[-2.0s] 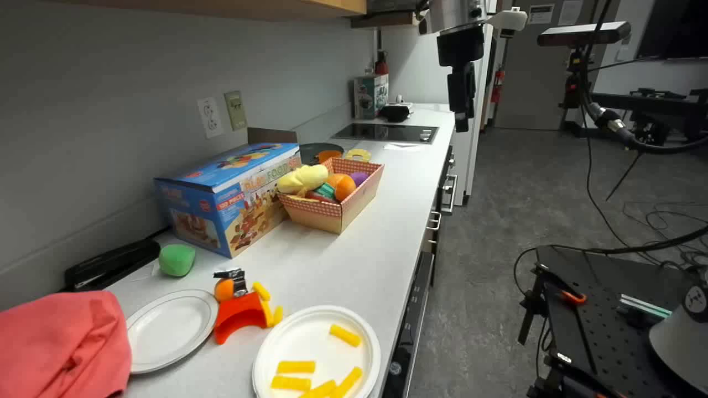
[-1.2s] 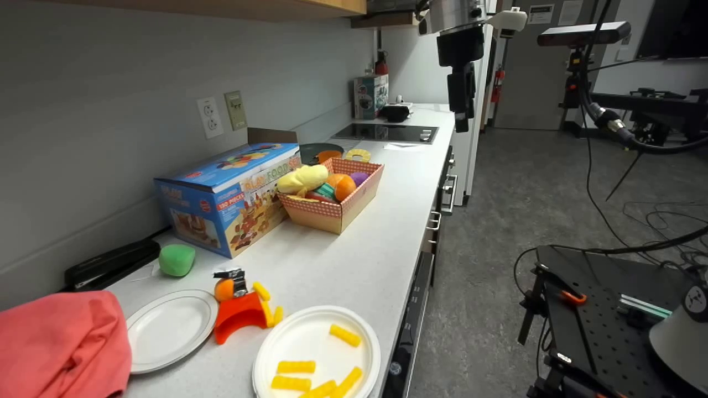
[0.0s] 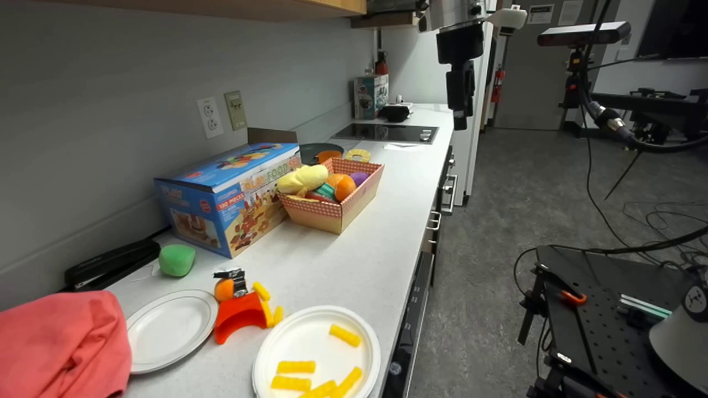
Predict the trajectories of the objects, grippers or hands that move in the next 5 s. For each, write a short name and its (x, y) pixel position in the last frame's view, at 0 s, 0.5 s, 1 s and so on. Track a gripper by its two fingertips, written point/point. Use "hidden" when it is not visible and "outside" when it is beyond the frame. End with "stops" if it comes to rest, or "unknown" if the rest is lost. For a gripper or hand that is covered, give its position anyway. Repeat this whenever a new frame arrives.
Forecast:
black robot gripper: (460, 128)/(469, 115) (447, 99)/(459, 88) (437, 90)/(451, 78) (421, 71)/(438, 60) outside outside outside outside outside outside outside

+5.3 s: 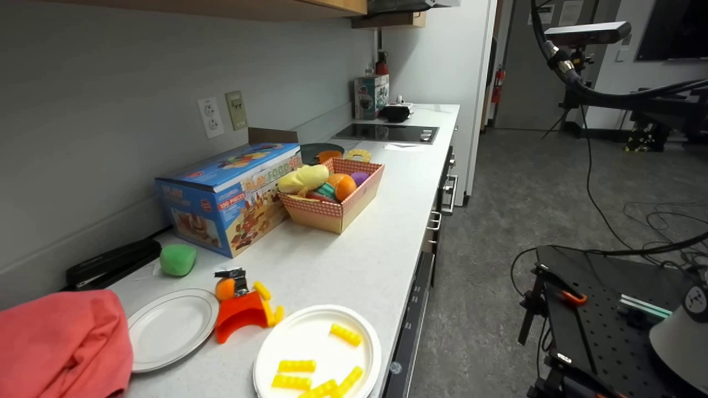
wooden cabinet door: (347, 4) (352, 4) (357, 4) (359, 4) (363, 4) (370, 4) (376, 4) stops

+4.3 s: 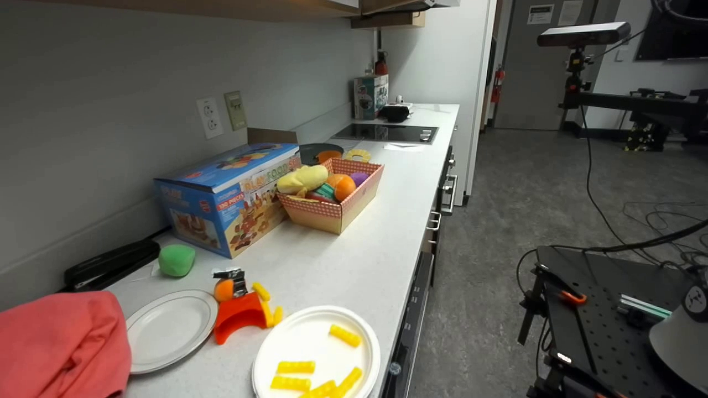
wooden cabinet door: (378, 4) (378, 4) (378, 4) (378, 4) (382, 4) (386, 4) (397, 4) (408, 4) (414, 4) (418, 4) (420, 4)

